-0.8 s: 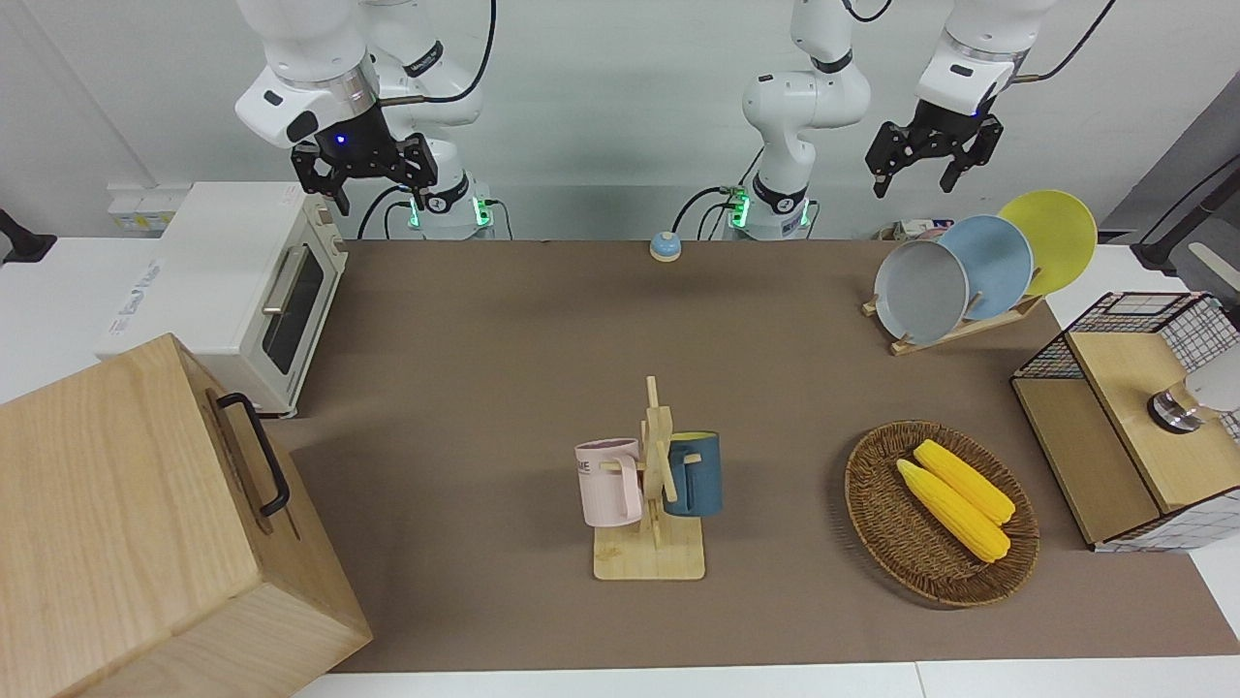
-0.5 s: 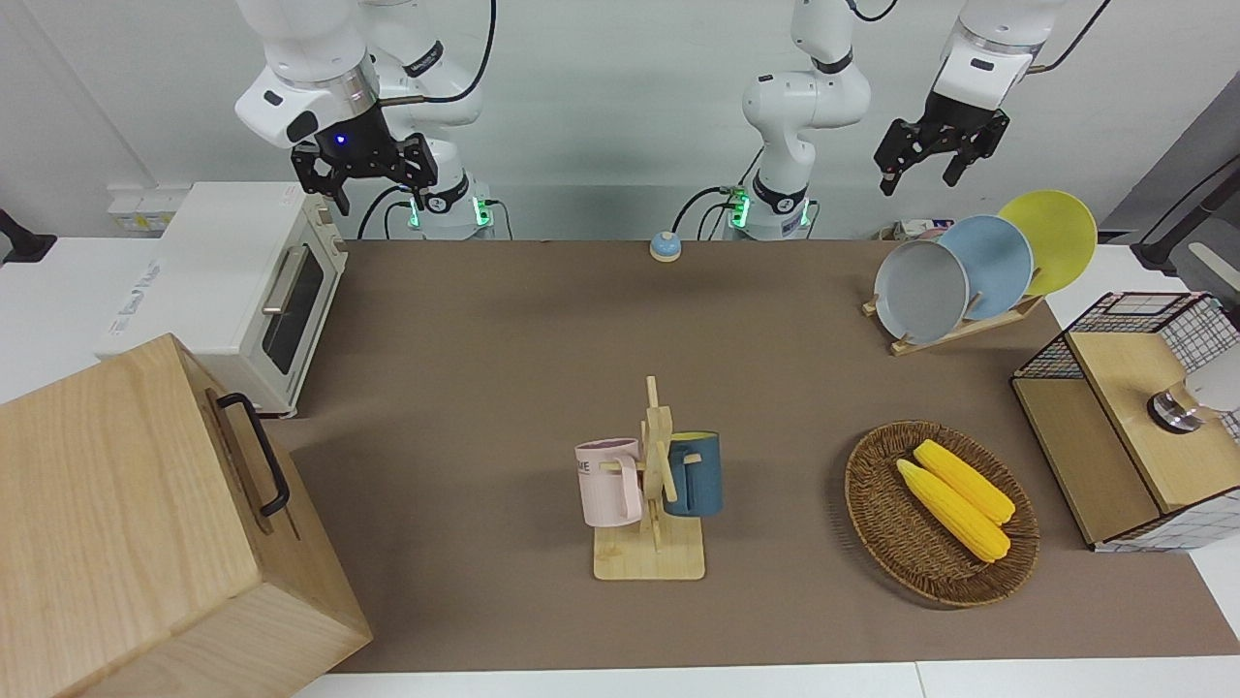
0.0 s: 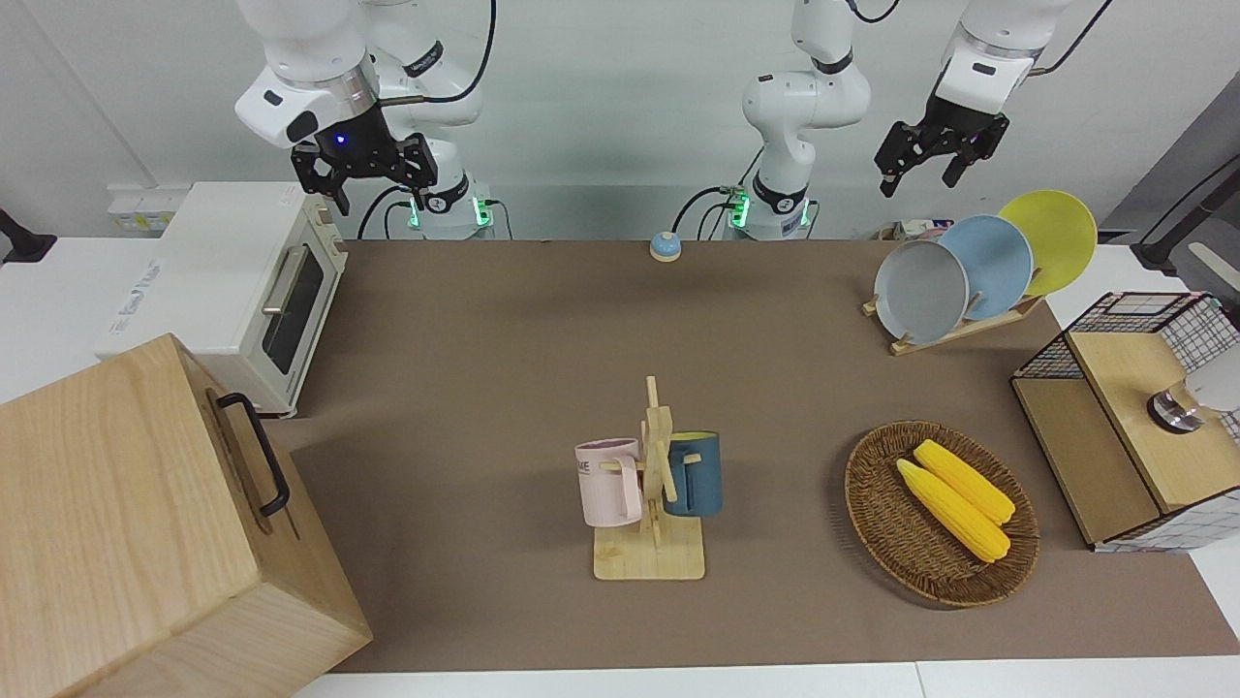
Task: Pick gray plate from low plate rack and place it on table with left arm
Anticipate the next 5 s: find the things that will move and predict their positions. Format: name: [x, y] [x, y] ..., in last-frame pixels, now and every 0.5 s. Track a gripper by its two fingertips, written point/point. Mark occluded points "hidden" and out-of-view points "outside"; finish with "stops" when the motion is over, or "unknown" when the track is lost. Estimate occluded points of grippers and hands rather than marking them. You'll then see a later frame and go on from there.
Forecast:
gray plate: [920, 291] [920, 291] [920, 291] [920, 291] [920, 291] [920, 291] [923, 291] [936, 276] [893, 270] [840, 283] [789, 301]
robot's left gripper: [888, 193]/[946, 183] [899, 200]/[957, 186] [927, 229]/[987, 205] [938, 260]/[993, 237] [932, 277]/[968, 263] [939, 274]/[963, 265] [949, 270]/[957, 267] [964, 252]/[972, 249] [931, 242]/[939, 239] [859, 258]/[866, 257] [810, 287]/[817, 286]

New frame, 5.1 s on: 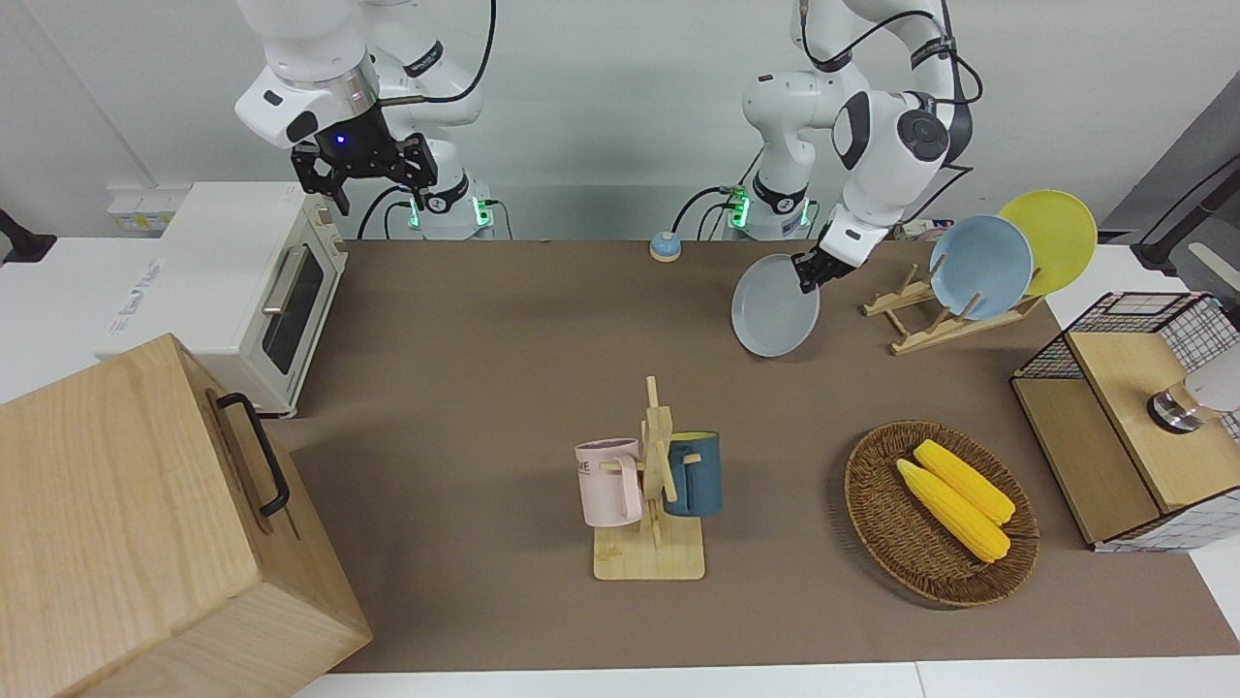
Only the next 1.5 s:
robot's left gripper: [805, 289]/[811, 288] [788, 291]/[814, 287] [796, 290]/[842, 283] [858, 250]/[908, 242]

